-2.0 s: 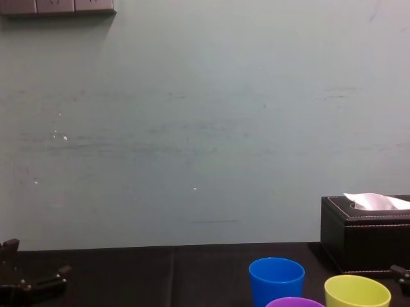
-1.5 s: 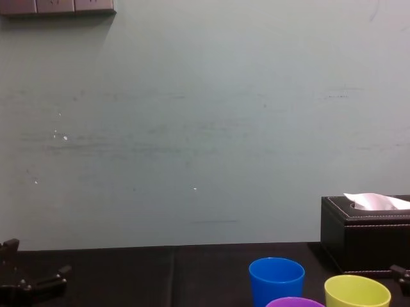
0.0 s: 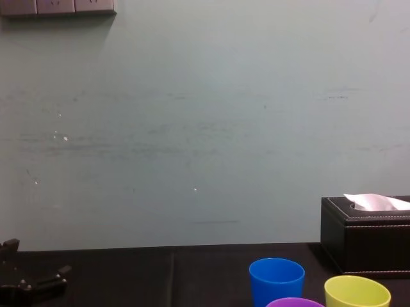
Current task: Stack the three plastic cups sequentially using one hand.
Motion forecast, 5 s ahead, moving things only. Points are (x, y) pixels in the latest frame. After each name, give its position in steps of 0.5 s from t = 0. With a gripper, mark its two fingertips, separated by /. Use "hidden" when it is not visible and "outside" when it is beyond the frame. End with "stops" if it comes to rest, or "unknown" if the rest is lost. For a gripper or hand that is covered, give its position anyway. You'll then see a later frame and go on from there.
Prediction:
yellow plastic cup: (357, 298) (357, 298) (357, 298) (357, 298) (357, 298) (358, 298) (355, 291) (329, 261) (303, 232) (284, 219) (277, 231)
right gripper: outside (352, 306)/(397, 301) (331, 306)/(378, 296) (322, 306)/(369, 294) (318, 306)/(366, 289) (319, 306)/(367, 289) (316, 300)/(363, 284) (294, 265)/(339, 247) (272, 230)/(314, 210) (256, 214)/(297, 193) (249, 227)/(289, 206)

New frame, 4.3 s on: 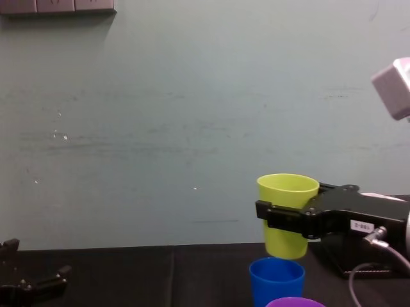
yellow plastic cup: (287, 214) (280, 226) (273, 239) (273, 253) (274, 256) (276, 282) stops
right gripper: (258, 209)/(300, 188) (252, 222)/(292, 201) (245, 235)/(285, 214) (247, 250)/(286, 228) (247, 253)/(286, 231) (244, 257)/(284, 232) (253, 238)/(295, 214) (304, 237)/(348, 212) (389, 285)/(400, 260) outside outside

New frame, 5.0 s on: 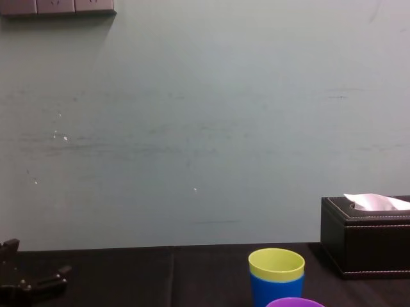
purple plastic cup: (295, 305) (295, 305) (295, 305) (295, 305) (294, 305) (294, 304) (295, 304) (299, 294) (295, 239) (283, 217) (280, 228)
right gripper: outside outside outside (272, 306)/(316, 306) (263, 306)/(306, 303) (261, 306)/(304, 302) (262, 306)/(306, 306) (265, 294)/(312, 275) (260, 225)/(308, 207) (250, 200)/(295, 184) (248, 212)/(291, 196)

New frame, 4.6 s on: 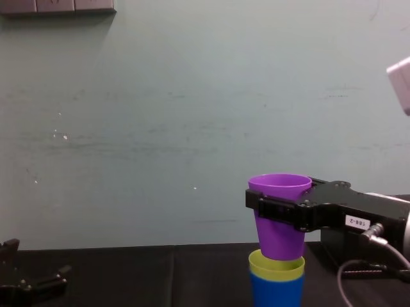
purple plastic cup: (281, 215) (280, 231) (278, 248) (279, 262) (280, 271) (280, 275) stops
right gripper: (248, 198)/(291, 182) (248, 216)/(291, 200) (248, 234)/(290, 217) (248, 247)/(289, 227) (246, 247)/(287, 226) (274, 253)/(317, 231) (320, 262)/(368, 241) (356, 270)/(409, 250) stops

